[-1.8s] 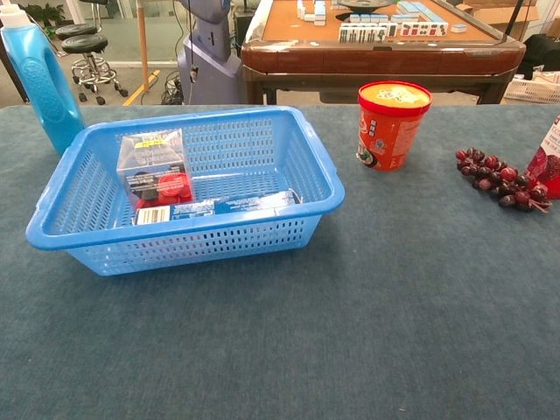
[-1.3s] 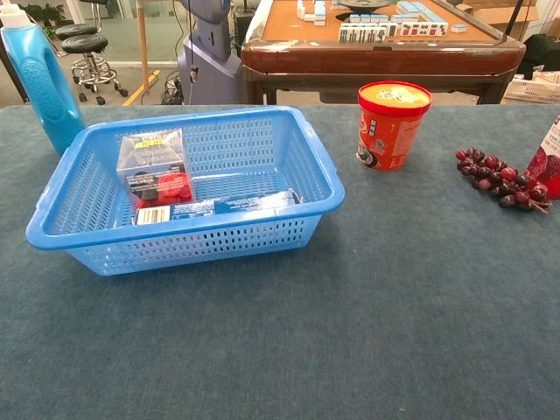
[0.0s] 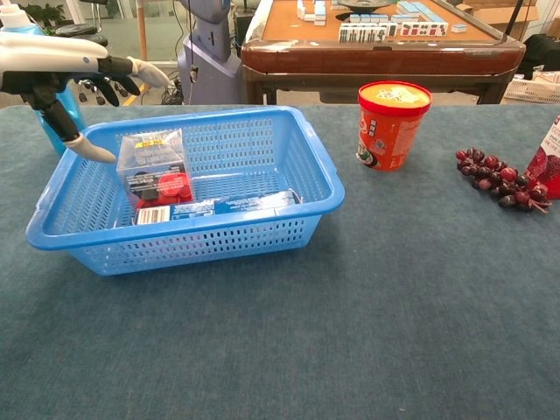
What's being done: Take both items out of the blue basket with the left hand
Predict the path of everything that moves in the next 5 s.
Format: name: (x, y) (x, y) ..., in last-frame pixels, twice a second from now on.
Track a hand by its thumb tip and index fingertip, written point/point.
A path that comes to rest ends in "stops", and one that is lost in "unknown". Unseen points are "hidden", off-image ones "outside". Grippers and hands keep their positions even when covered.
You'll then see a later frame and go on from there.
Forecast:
clear box of red and black capsules: (157, 176) (157, 176) (157, 176) (156, 177) (152, 168) (90, 104) (21, 104) (1, 156) (3, 194) (4, 200) (4, 200)
left robot hand: (114, 159)/(171, 85) (144, 177)/(192, 105) (147, 183)/(192, 118) (153, 191)/(193, 138) (155, 180)/(184, 136) (87, 106)/(109, 58) (17, 97)/(29, 58) (0, 144)/(17, 97) (0, 139)/(30, 63) (85, 132)/(132, 48) (154, 173)/(208, 98)

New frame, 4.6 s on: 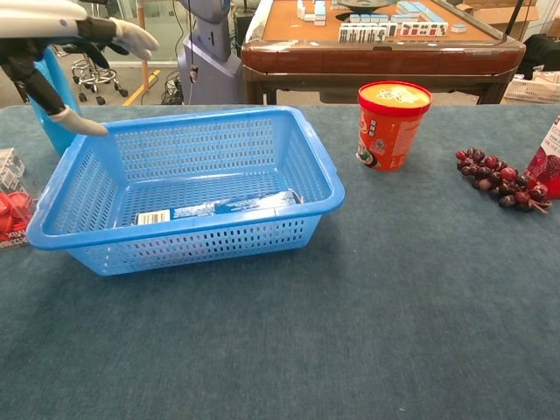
blue and pink Oreo box: (217, 224) (217, 224) (217, 224) (221, 223) (221, 214) (219, 208) (219, 208) (219, 208) (214, 185) (157, 121) (53, 87)
left robot hand: (106, 132)/(157, 47) (166, 184)/(221, 110) (189, 206)/(243, 135) (208, 220)/(259, 148) (196, 198)/(242, 127) (186, 199)/(236, 130) (192, 218)/(236, 158) (193, 219)/(225, 173) (188, 200)/(210, 159) (131, 145)/(145, 95) (30, 112)/(31, 61)

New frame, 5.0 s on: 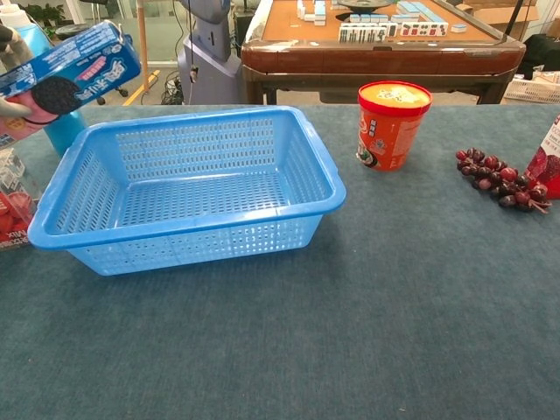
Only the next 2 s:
blue and pink Oreo box: (53, 87) (42, 96) (60, 129) (77, 157) (80, 162)
left robot hand: (30, 112)/(31, 61) (17, 116)/(24, 70) (11, 116)/(32, 54) (2, 111)/(12, 42) outside

